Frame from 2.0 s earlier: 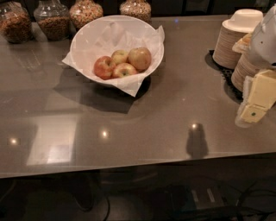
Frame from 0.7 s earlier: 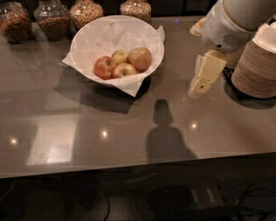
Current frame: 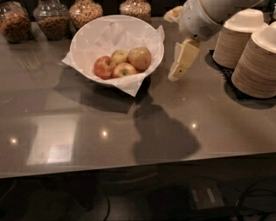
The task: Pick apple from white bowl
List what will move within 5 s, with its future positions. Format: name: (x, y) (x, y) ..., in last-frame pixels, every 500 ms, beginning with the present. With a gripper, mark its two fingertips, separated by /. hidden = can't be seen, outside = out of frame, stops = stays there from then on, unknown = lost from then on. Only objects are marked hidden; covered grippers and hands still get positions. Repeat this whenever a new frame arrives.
robot gripper: (172, 79)/(165, 18) (161, 68)/(144, 9) (156, 63)/(135, 6) (155, 61)/(131, 8) (154, 59)/(128, 9) (152, 59)/(126, 16) (146, 60)/(126, 26) (144, 64)/(125, 31) (143, 69)/(125, 37) (143, 73)/(126, 42) (144, 75)/(128, 45)

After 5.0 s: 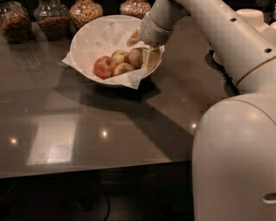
large red-yellow apple: (140, 58) (140, 58) (140, 57) (140, 57) (140, 55) (139, 47) (138, 39) (138, 39) (138, 40) (135, 34) (137, 44)
robot gripper: (144, 75)/(128, 45) (145, 75)/(129, 47) (144, 75)/(130, 48) (144, 74)/(131, 48) (142, 70)/(131, 45) (142, 61)/(129, 38) (142, 53)/(129, 29) (143, 54)/(128, 30) (143, 54)/(128, 30) (137, 48)/(126, 22) (142, 51)/(124, 14)

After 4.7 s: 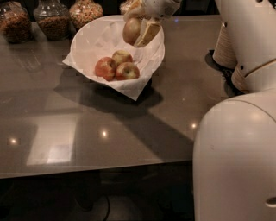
large red-yellow apple: (134, 32) (138, 51) (140, 57) stops
robot gripper: (135, 46)/(125, 19) (145, 54)/(123, 12) (142, 54)/(123, 18) (133, 49)/(125, 31) (131, 46)/(127, 40) (131, 45)/(129, 42) (132, 44)/(129, 40) (135, 49)/(129, 33) (138, 53)/(128, 28) (139, 54)/(129, 28) (140, 56)/(130, 30)

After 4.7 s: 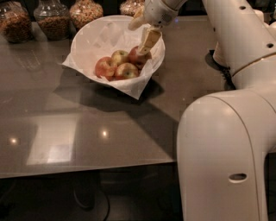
robot gripper: (139, 54)/(129, 28) (140, 57)/(130, 31) (141, 60)/(131, 33) (141, 63)/(132, 35) (141, 65)/(133, 38) (142, 67)/(134, 40) (143, 69)/(135, 43) (142, 69)/(135, 46) (141, 69)/(134, 47) (141, 69)/(134, 47) (139, 68)/(133, 45)

